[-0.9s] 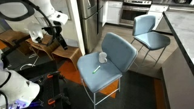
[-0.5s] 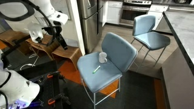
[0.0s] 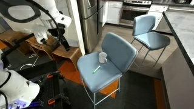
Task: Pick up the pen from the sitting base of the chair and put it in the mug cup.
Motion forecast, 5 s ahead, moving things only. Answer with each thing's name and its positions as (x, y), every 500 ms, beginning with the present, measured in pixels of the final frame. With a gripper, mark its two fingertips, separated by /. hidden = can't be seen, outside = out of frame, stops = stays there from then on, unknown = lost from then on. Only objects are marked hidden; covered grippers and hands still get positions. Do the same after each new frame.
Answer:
green and white pen: (96, 69) (96, 69) (96, 69) (96, 69) (96, 69) (96, 69) (97, 68) (99, 66) (100, 64) (103, 61) (103, 59)
gripper: (69, 50)/(63, 43) (84, 56)/(77, 50) (95, 60)/(88, 55) (98, 66)/(92, 62) (97, 70)/(91, 66) (97, 72)/(91, 69) (95, 72)/(93, 70) (95, 71)/(94, 70) (101, 67)/(99, 67) (105, 63)/(103, 63) (106, 60)/(104, 60)

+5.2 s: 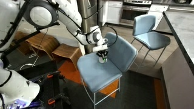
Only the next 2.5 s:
gripper: (105, 59)/(104, 59) (106, 58)/(104, 58) (106, 57)/(105, 58) (107, 57)/(105, 58) (111, 56)/(105, 59) (106, 52)/(98, 53)

